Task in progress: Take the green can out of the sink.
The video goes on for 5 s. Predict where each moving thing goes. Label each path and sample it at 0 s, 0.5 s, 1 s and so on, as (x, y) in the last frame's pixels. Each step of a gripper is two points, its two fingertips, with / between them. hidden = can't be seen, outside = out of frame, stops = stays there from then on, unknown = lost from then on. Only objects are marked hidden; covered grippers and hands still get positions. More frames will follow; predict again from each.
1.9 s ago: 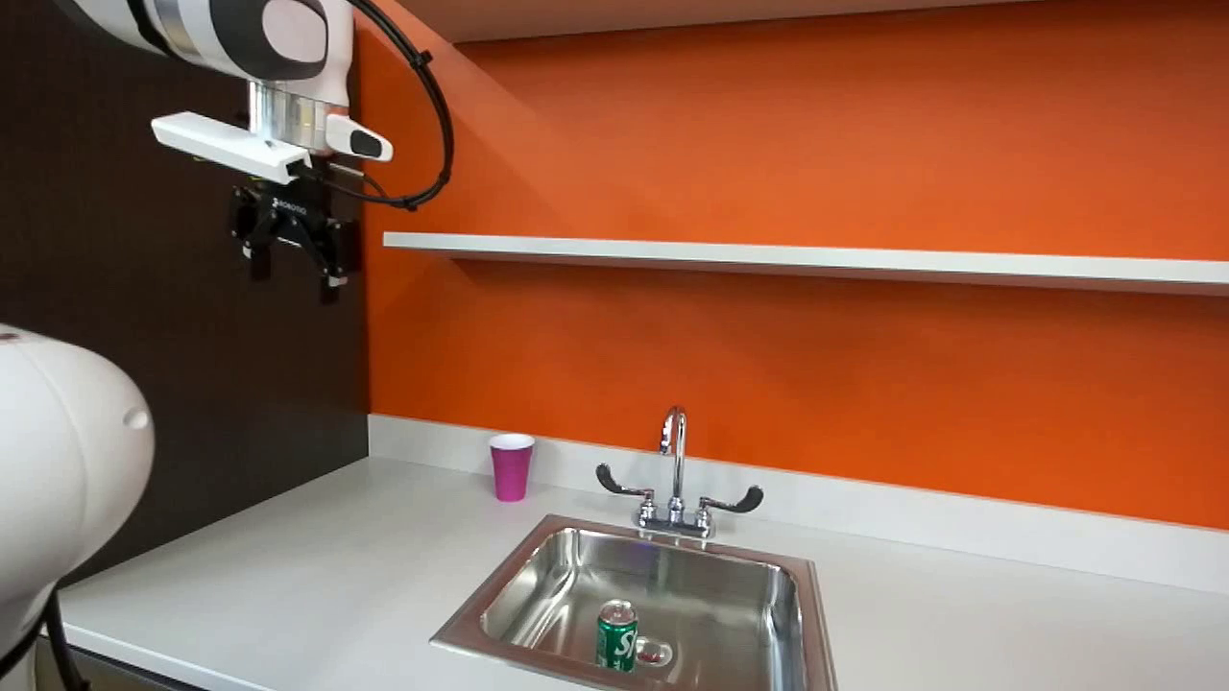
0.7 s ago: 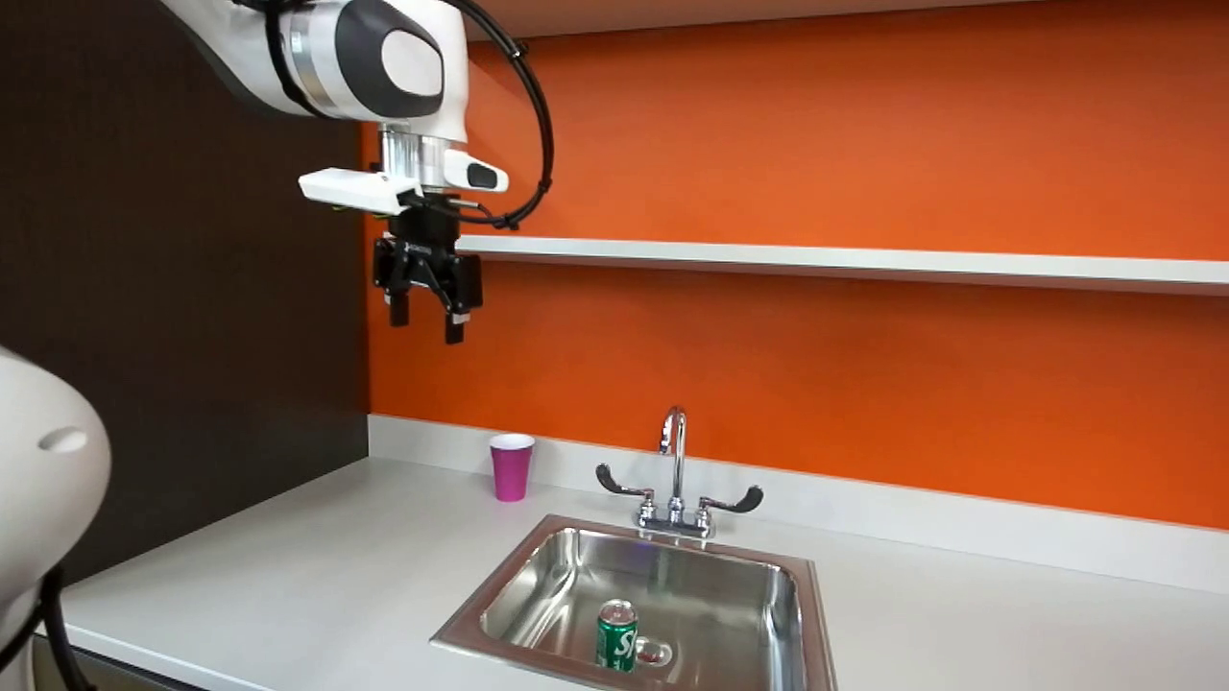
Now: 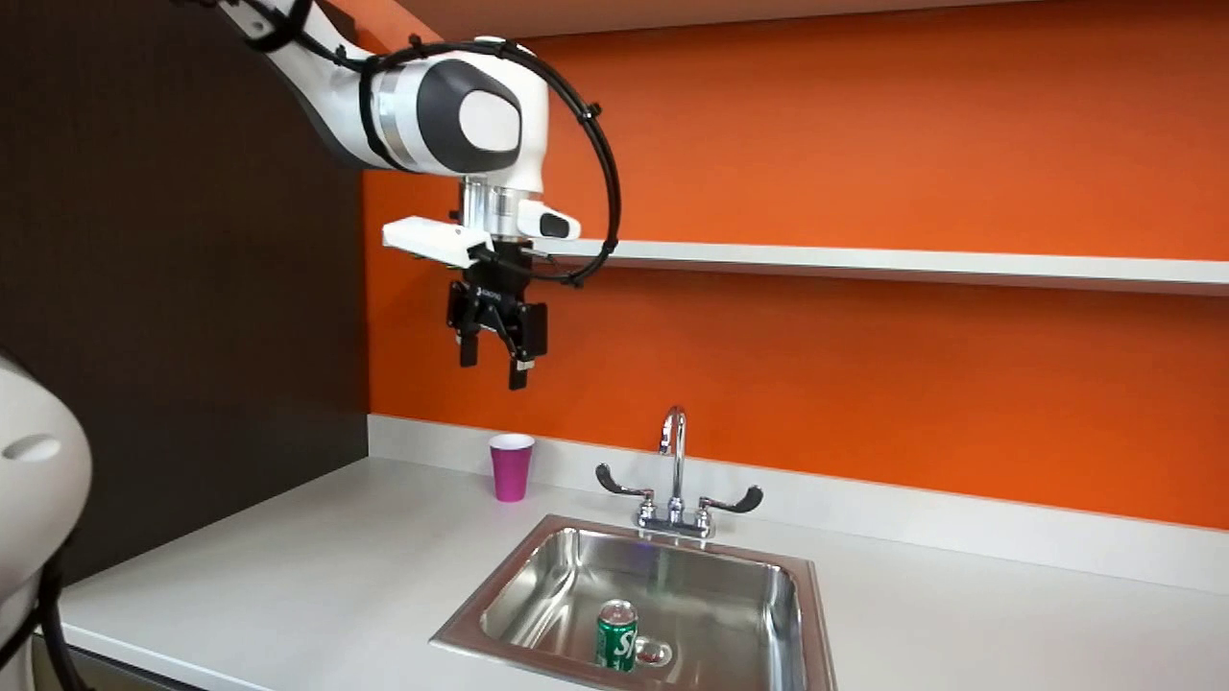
gripper: (520, 387)/(471, 367) (551, 442)/(501, 421) (579, 486)/(526, 466) (608, 512)/(554, 494) (635, 546)/(580, 530) (637, 579)/(581, 562) (635, 598)/(578, 581) (639, 613)/(582, 596) (644, 624)/(588, 608) stops

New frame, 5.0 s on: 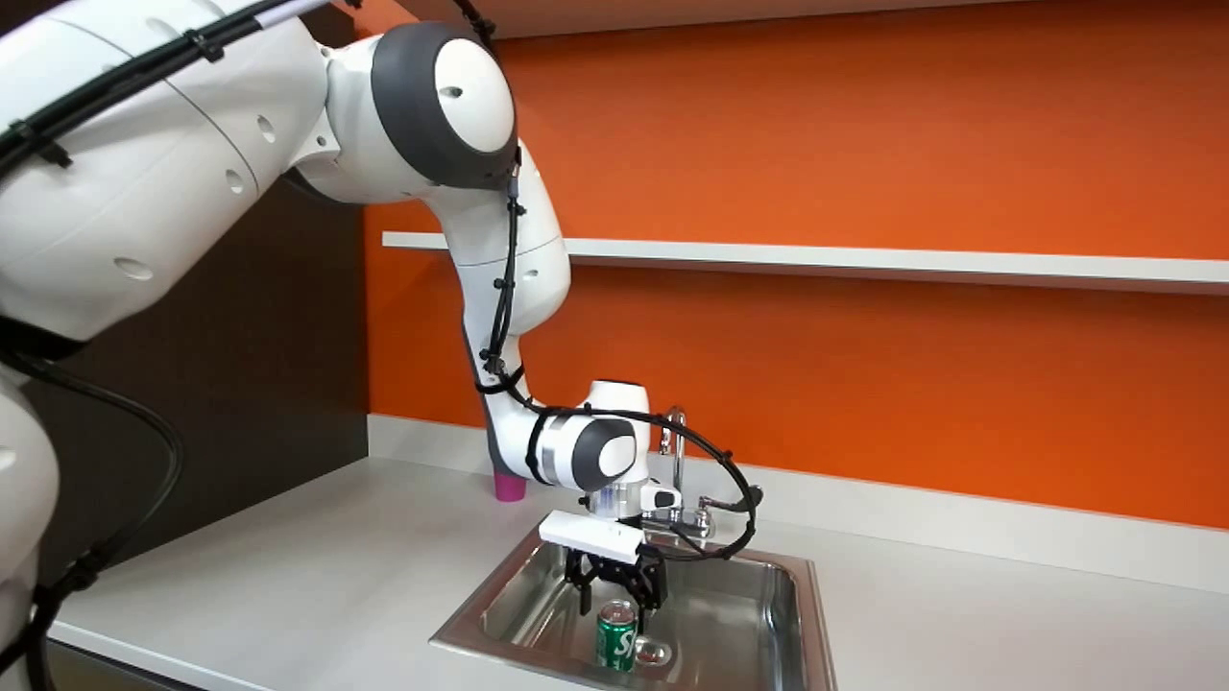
green soda can: (616, 639) (613, 639) (612, 633) (610, 623) (593, 584) (572, 544) (537, 519) (474, 516) (440, 533) (431, 543) (431, 548)
gripper: (642, 630)/(587, 615) (639, 634)/(589, 620) (634, 637)/(597, 627) (631, 618)/(595, 608) (618, 572)/(582, 564) (594, 535)/(558, 528) (564, 508)/(527, 503) (496, 505)/(459, 501) (461, 518)/(422, 517) (454, 529)/(414, 529) (453, 534)/(414, 533)

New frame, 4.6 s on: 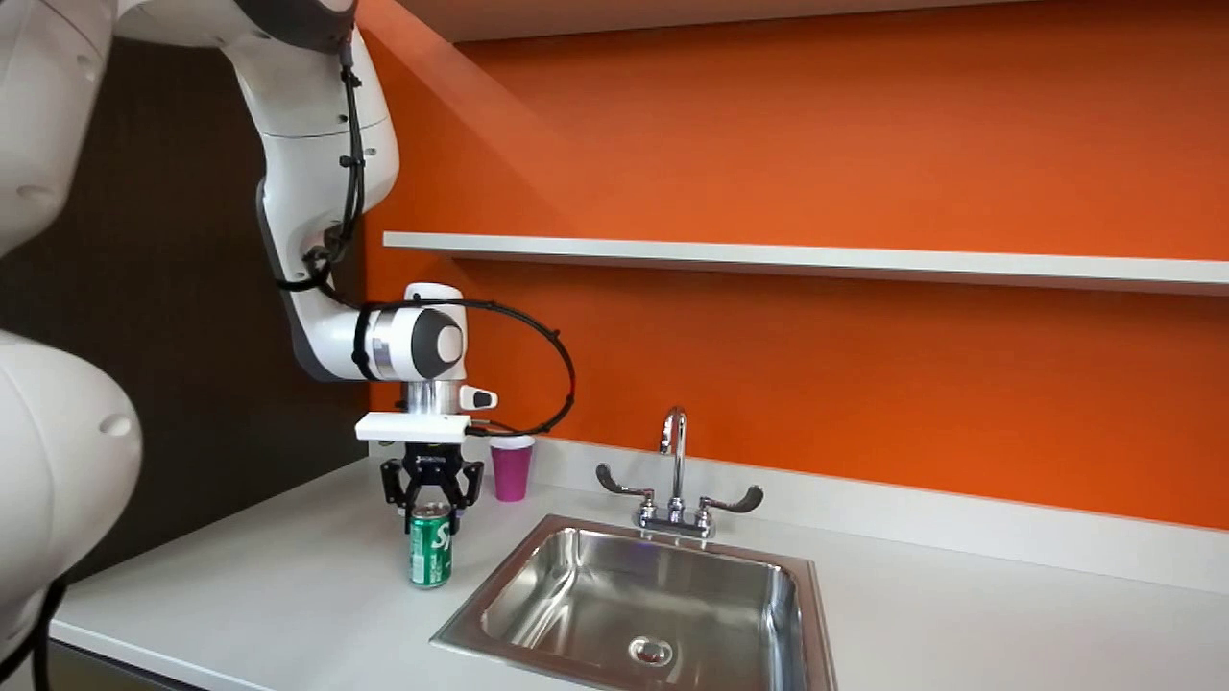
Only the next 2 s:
gripper: (454, 530)/(414, 530) (454, 534)/(414, 534) (464, 528)/(405, 528) (469, 500)/(412, 500) (472, 458)/(418, 455)

